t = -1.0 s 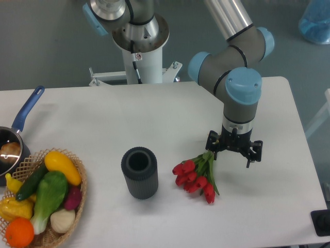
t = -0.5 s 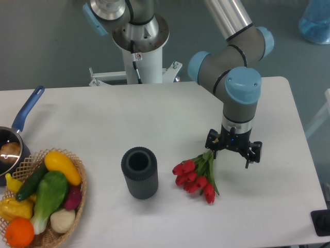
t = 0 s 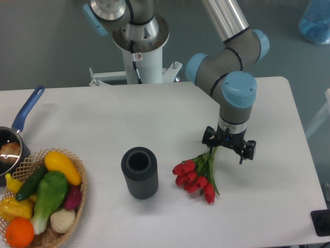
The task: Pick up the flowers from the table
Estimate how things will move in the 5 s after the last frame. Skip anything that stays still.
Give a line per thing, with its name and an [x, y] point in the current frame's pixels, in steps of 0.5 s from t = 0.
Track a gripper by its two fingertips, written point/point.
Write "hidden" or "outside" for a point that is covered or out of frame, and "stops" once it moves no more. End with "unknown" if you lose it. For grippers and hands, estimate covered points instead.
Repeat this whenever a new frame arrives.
gripper: [240, 162]/[212, 153] [234, 155]/[210, 143] [230, 155]/[206, 144] [231, 154]/[206, 143] [229, 154]/[205, 143] [230, 157]/[206, 145] [228, 155]/[204, 143] [225, 156]/[201, 145] [227, 154]/[203, 143] [226, 152]/[203, 140] [222, 152]/[204, 142]

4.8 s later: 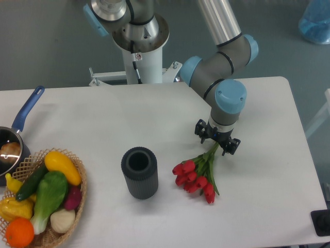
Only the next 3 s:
red tulip bouquet: [201, 172] [201, 172] [200, 172] [205, 175] [219, 180] [241, 185] [260, 176]
gripper: [224, 152]/[203, 141] [219, 151]/[206, 144] [215, 149]/[208, 146] [220, 151]/[215, 148] [232, 157]/[226, 155] [253, 163]/[245, 161] [261, 156]/[252, 155]

